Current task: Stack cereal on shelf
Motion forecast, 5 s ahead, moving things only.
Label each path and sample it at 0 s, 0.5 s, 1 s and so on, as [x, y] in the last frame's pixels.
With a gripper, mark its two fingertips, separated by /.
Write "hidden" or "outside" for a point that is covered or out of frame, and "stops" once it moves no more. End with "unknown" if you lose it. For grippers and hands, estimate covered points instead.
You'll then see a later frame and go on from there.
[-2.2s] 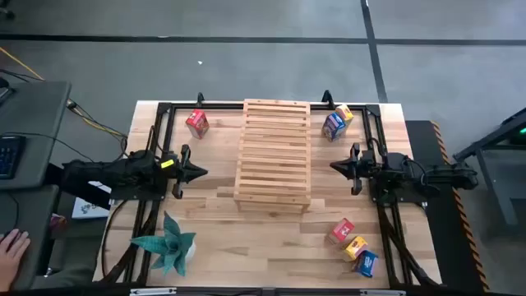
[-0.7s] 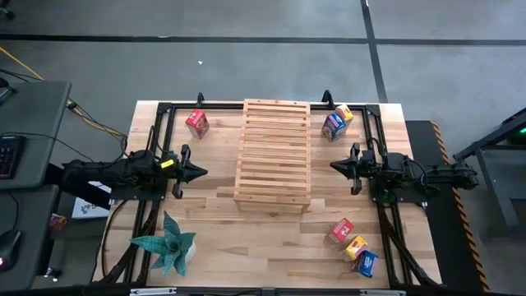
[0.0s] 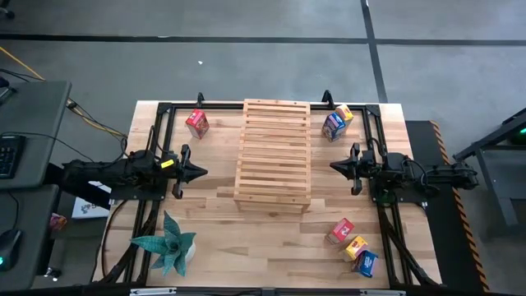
robot's right gripper: [330, 165]/[330, 165] [330, 165]/[330, 165] [330, 165]/[330, 165] [335, 156]/[335, 156] [330, 140]/[332, 134] [325, 128]/[340, 123] [334, 127]/[349, 123] [331, 127]/[345, 122] [329, 129]/[343, 124] [332, 128]/[341, 125] [333, 128]/[338, 126]

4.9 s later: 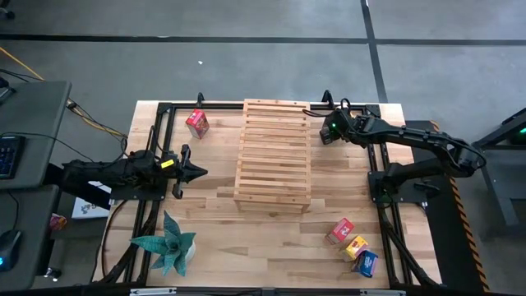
blue cereal box: hidden hidden [316, 109] hidden hidden [296, 105] [295, 106] stops
robot's right gripper: [333, 128]/[339, 126] [328, 132]/[333, 130] [323, 109]/[328, 106] [307, 103]/[313, 100] [300, 102]/[306, 100] [300, 101]/[306, 101] [299, 103]/[306, 102] [296, 103]/[307, 101] [291, 105]/[303, 102] [289, 109]/[300, 107] [288, 111]/[299, 108]

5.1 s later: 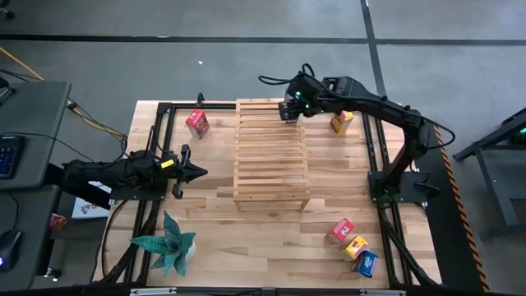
robot's right gripper: [289, 109]/[300, 107] [295, 109]/[305, 106] [320, 135]/[330, 129] [337, 124]/[347, 122] [339, 114]/[350, 112] [340, 112]/[350, 109] [341, 114]/[351, 110] [342, 113]/[352, 110] [340, 118]/[350, 115] [336, 118]/[346, 116] [339, 118]/[345, 116]

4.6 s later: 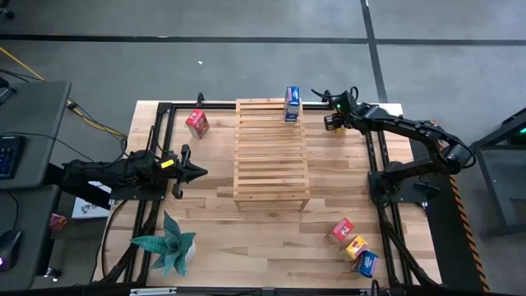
yellow cereal box: [342, 119] [342, 119] [346, 129] hidden hidden [298, 132] stops
robot's right gripper: [336, 118]/[346, 116] [340, 119]/[346, 118] [344, 128]/[350, 126] [310, 140]/[316, 136] [298, 128]/[305, 125] [296, 126]/[304, 123] [291, 130]/[298, 127] [292, 127]/[300, 124] stops

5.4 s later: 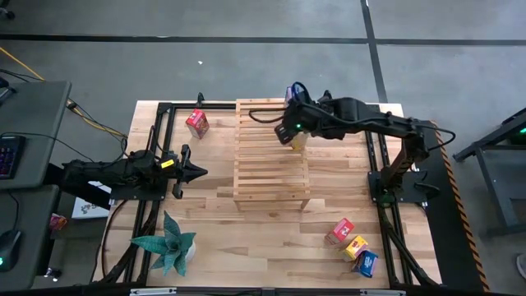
robot's left gripper: [208, 173]/[208, 173] [208, 173]/[208, 173] [208, 173]/[208, 173] [208, 173]/[208, 173] [208, 173]/[208, 173] [208, 173]/[208, 173] [208, 173]/[208, 173] [207, 172]/[207, 172] [207, 171]/[207, 171] [200, 142]/[202, 145] [188, 116]/[202, 124]
robot's right gripper: [285, 120]/[296, 112] [307, 127]/[314, 120] [329, 135]/[329, 134] [308, 137]/[308, 137] [304, 142]/[304, 142] [302, 146]/[302, 146] [312, 143]/[312, 143] [322, 150]/[322, 150] [322, 144]/[322, 144] [323, 138]/[323, 138] [323, 138]/[323, 138]

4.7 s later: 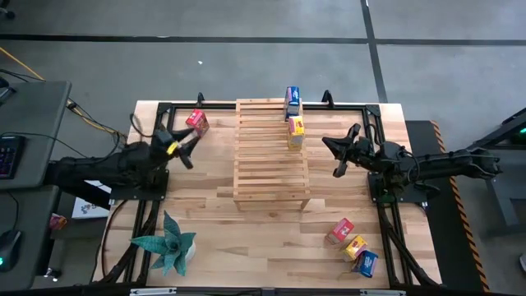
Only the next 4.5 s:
red cereal box: [197, 123] [197, 123] [197, 123] [197, 123] [197, 123] [198, 122] [201, 117] [221, 128] [258, 159] [287, 169]
robot's left gripper: [194, 128]/[200, 135] [185, 110]/[200, 115] [187, 110]/[201, 114] [190, 112]/[203, 118] [190, 119]/[202, 125] [191, 120]/[199, 124] [188, 114]/[195, 117] [215, 121]/[219, 128] [261, 152]/[262, 163] [291, 162]/[291, 172]

